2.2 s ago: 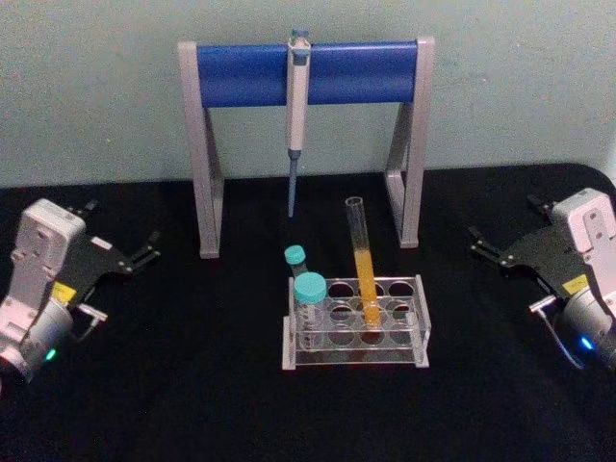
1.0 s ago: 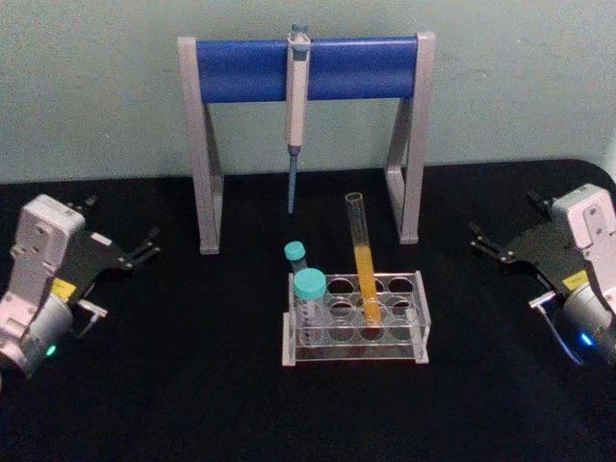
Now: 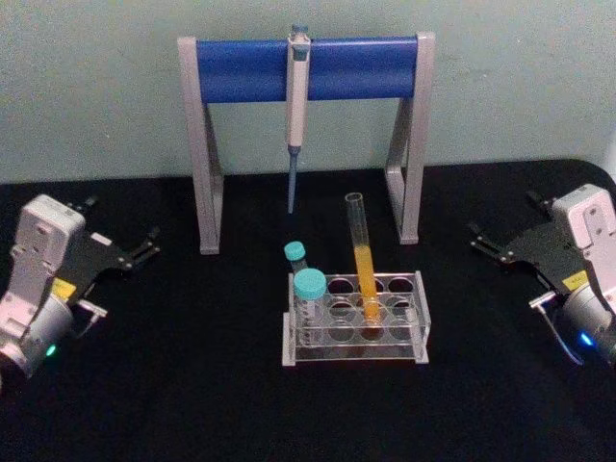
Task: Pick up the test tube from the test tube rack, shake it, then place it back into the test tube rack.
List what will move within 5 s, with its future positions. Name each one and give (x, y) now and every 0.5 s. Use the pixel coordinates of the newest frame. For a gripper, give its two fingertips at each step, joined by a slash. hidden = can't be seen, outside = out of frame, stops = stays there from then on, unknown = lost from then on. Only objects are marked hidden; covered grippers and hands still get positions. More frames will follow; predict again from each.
robot's right gripper: (479, 235)/(534, 204) (479, 235)/(534, 204) (479, 235)/(534, 204) (467, 242)/(520, 211) (424, 265)/(470, 231) (382, 278)/(422, 242) (350, 280)/(387, 245) (337, 281)/(373, 245) (334, 282)/(370, 244) (335, 282)/(371, 244) (341, 273)/(363, 251)

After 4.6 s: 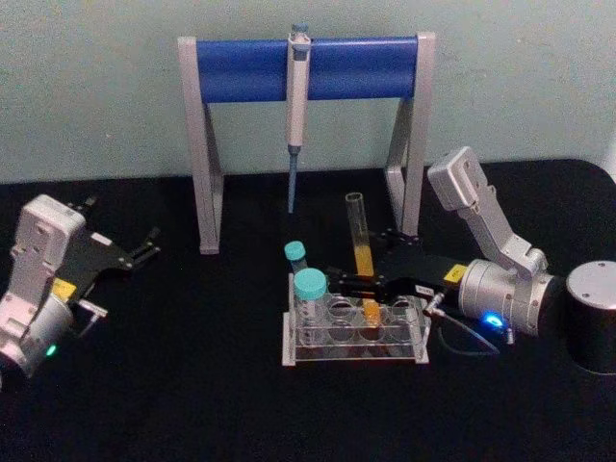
glass test tube with orange liquid: (364, 263) (364, 263) (362, 265) (361, 266) (368, 260) (374, 245) (380, 224) (388, 206) (397, 188) (383, 232) (379, 207)
robot's right gripper: (335, 281)/(370, 244) (343, 272)/(362, 252) (350, 267)/(358, 258) (350, 267)/(358, 258) (354, 262)/(363, 252) (363, 245)/(373, 236) (364, 214)/(373, 205) (356, 185)/(366, 176) (382, 191)/(393, 182) (372, 234)/(381, 224) (347, 203)/(357, 195)

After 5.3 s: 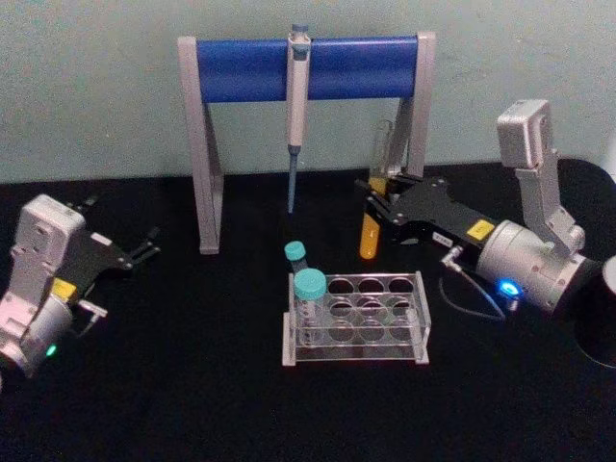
glass test tube with orange liquid: (376, 190) (399, 204) (380, 209) (357, 210) (375, 199) (387, 200) (379, 215) (363, 235) (363, 209) (369, 202) (375, 199)
robot's right gripper: (364, 193)/(374, 185) (389, 207)/(400, 199) (365, 237)/(374, 227) (342, 210)/(352, 201) (366, 196)/(376, 189) (370, 197)/(380, 189) (387, 220)/(397, 212) (352, 244)/(361, 235) (345, 214)/(355, 205) (368, 199)/(378, 191) (367, 200)/(378, 192)

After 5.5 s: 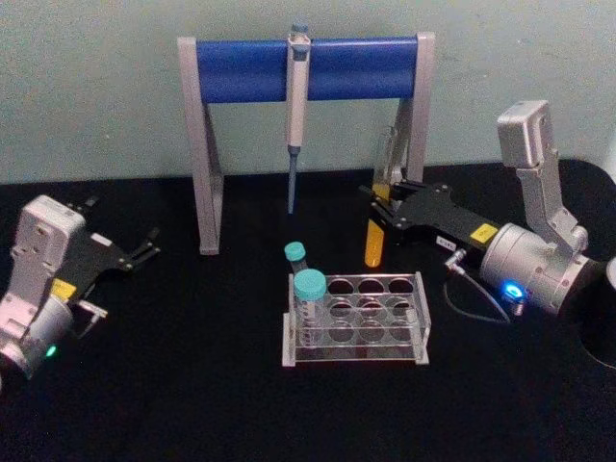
glass test tube with orange liquid: (380, 196) (380, 206) (380, 216) (379, 231) (379, 237) (377, 245) (375, 254) (373, 262) (371, 262) stops
robot's right gripper: (368, 200)/(378, 192) (369, 199)/(379, 192) (369, 207)/(379, 199) (367, 226)/(376, 218) (367, 234)/(377, 226) (365, 245)/(375, 238) (364, 256)/(374, 249) (362, 267)/(372, 259) (361, 267)/(371, 259) (353, 272)/(376, 254) (345, 280)/(386, 247)

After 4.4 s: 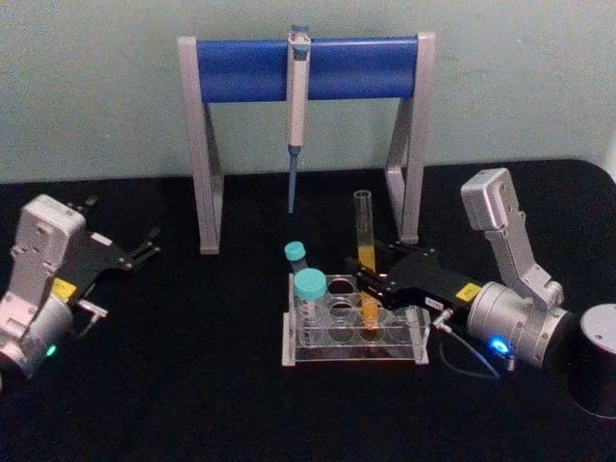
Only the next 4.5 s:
robot's right gripper: (355, 271)/(375, 255) (346, 278)/(383, 248) (353, 281)/(394, 246) (424, 273)/(471, 241) (452, 279)/(505, 257) (443, 292)/(495, 272) stops

